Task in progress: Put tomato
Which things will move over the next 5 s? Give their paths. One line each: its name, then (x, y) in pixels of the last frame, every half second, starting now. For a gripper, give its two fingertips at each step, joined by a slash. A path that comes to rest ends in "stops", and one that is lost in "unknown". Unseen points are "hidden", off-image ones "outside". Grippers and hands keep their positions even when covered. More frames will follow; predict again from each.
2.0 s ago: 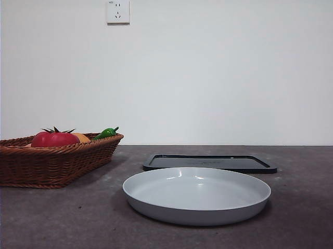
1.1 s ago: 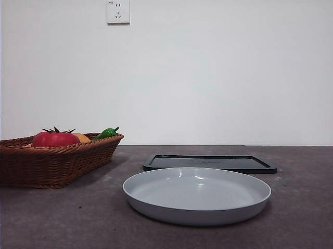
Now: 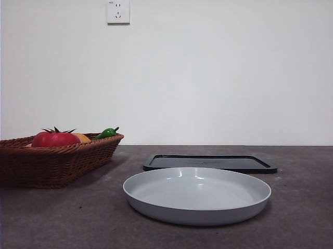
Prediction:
red tomato: (55, 151) (55, 151) (55, 151) (55, 151) (55, 151) (55, 151) (55, 151) (58, 147) (83, 85) (139, 90) (178, 136)
left gripper: outside outside (32, 27)/(1, 41) (59, 83)/(18, 93) (74, 121)/(36, 126) (78, 136)/(39, 140) (79, 147)/(40, 150) (79, 142)/(45, 144) (101, 79)/(65, 82) (158, 80)/(120, 87) (199, 128)/(160, 131)

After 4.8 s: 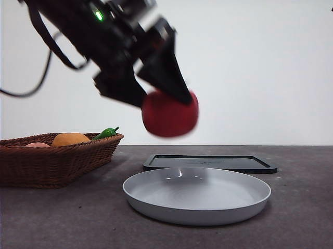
red tomato: (170, 113) (188, 163) (189, 170) stops
left gripper: (190, 103)/(151, 108) (210, 158)/(171, 157) (211, 165)/(172, 163) (213, 144)/(172, 147) (206, 111)/(165, 121) (149, 51)/(112, 72) (65, 39)/(32, 61) (22, 43)/(0, 62) (22, 41)/(0, 60) stops
right gripper: outside outside outside outside outside (325, 8)/(332, 36) (318, 15)/(332, 44) (299, 41)/(332, 69) (226, 48)/(259, 78) (180, 105)/(218, 121) (163, 153)/(207, 155)

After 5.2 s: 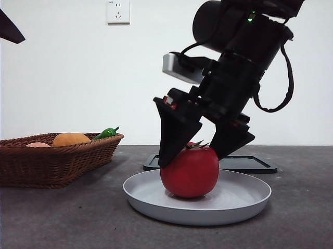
red tomato: (189, 170) (190, 169) (202, 99) (203, 142) (206, 148) stops
left gripper: (23, 40)/(0, 60) (23, 40)/(0, 60) (24, 40)/(0, 59) (24, 40)/(0, 59) (24, 40)/(0, 59) (24, 40)/(0, 59) (26, 39)/(0, 59) (26, 39)/(0, 59) (38, 5)/(33, 14) (37, 5)/(33, 13) outside
right gripper: (162, 167)/(208, 163) (171, 174)/(209, 164) (186, 101)/(220, 98) (189, 145)/(218, 141) (185, 153)/(221, 150) (203, 63)/(241, 69) outside outside (322, 3)/(329, 10) stops

